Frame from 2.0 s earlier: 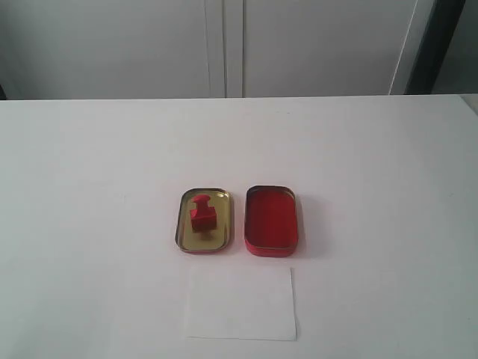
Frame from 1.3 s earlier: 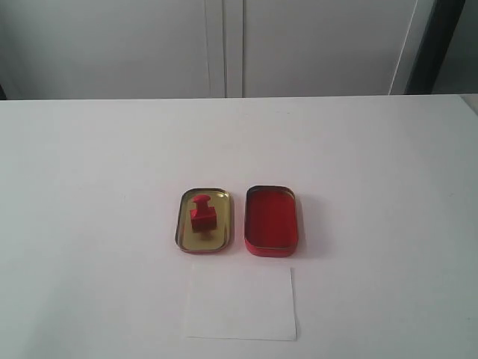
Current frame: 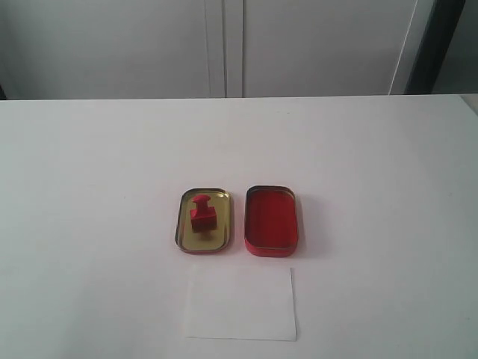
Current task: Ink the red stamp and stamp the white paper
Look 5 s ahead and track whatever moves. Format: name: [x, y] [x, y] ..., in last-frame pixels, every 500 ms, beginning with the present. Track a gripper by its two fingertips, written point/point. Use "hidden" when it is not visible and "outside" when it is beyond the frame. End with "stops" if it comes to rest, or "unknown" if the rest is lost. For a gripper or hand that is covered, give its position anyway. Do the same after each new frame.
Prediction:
robot's left gripper: outside outside outside outside [79, 190]/[81, 191] [157, 184]/[158, 185] [192, 183]/[193, 185] [203, 195]/[203, 197] [198, 188]/[203, 201] [205, 179]/[214, 203] [203, 194]/[211, 218]

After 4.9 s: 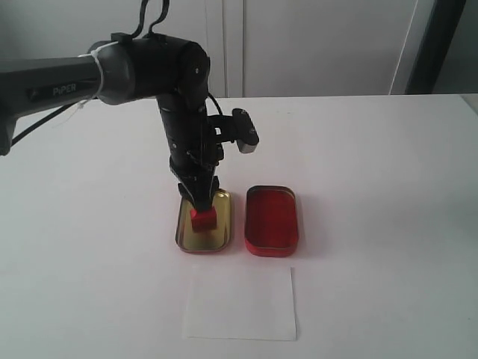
red stamp: [203, 215] [203, 215] [203, 215] [199, 208] [196, 198] [219, 194] [252, 194] [267, 204] [270, 219] [269, 222] [267, 226]
robot's left gripper: [204, 191]/[212, 215] [203, 204]/[211, 228] [204, 205]/[211, 225] [205, 210]/[208, 219] [197, 197]/[200, 206] [201, 186]/[204, 195] [262, 203]/[264, 213] [280, 201]/[282, 210] [277, 222]/[278, 232] [273, 223]/[274, 233] [272, 227]/[273, 237]

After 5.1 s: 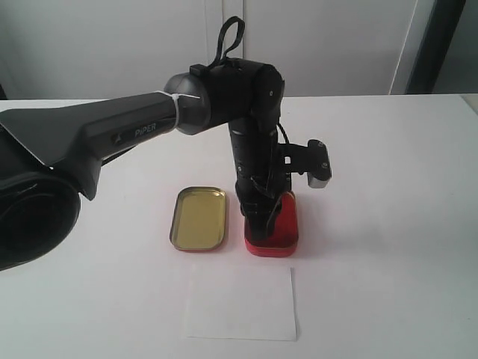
red stamp: [267, 227] [267, 227] [268, 227] [269, 227] [266, 227] [262, 226] [260, 224] [261, 221] [262, 219] [263, 215] [263, 214]
red ink pad tin: [271, 221] [271, 221] [272, 221] [272, 221] [270, 220] [265, 217] stops
robot's left gripper: [271, 229]/[273, 239] [272, 232]/[273, 242] [272, 234]/[273, 244] [272, 239]/[273, 248] [271, 232]/[272, 241] [267, 226]/[268, 236] [265, 220]/[266, 230] [268, 218]/[268, 228] [268, 218]/[268, 228] [269, 213]/[269, 223] [269, 213]/[269, 223]

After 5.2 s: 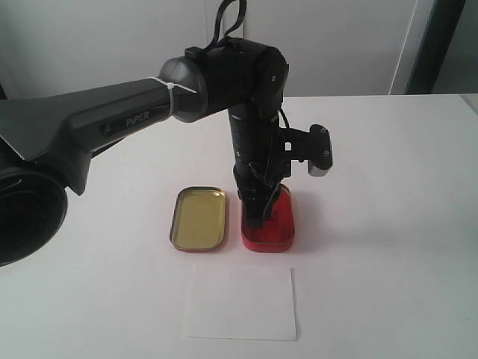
red stamp: [263, 214] [264, 209] [276, 189] [244, 231] [214, 272] [232, 289] [232, 291] [229, 284] stops
robot's left gripper: [269, 212]/[269, 222] [269, 208]/[270, 218] [277, 187]/[279, 197] [241, 213]/[243, 224] [212, 264]/[213, 277] [232, 284]/[233, 296] [232, 288]/[233, 300] [229, 281]/[229, 293] stops

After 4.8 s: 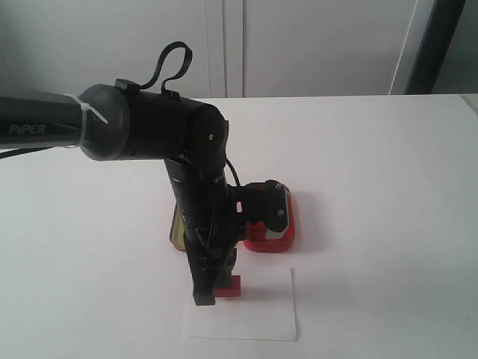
robot's left gripper: [228, 278]/[228, 291] [227, 285]/[227, 297] [225, 292]/[225, 304] [224, 294]/[225, 306] [224, 295]/[225, 306] [224, 295]/[224, 306] [224, 295]/[224, 306] [223, 296]/[224, 308] [223, 295]/[223, 307] [224, 288]/[224, 300] [220, 276]/[220, 288]

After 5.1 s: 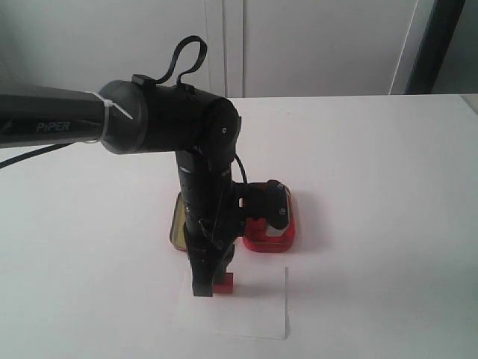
red stamp: [220, 279] [223, 263] [226, 247] [216, 217] [196, 208] [166, 189] [114, 174] [54, 166] [25, 159] [38, 155] [57, 156]
robot's left gripper: [220, 275]/[220, 287] [221, 272]/[220, 284] [226, 243]/[226, 255] [213, 213]/[215, 225] [200, 200]/[206, 211] [164, 182]/[173, 189] [117, 166]/[128, 171] [48, 162]/[60, 164] [19, 162]/[31, 162] [15, 149]/[27, 149] [81, 173]/[91, 172]

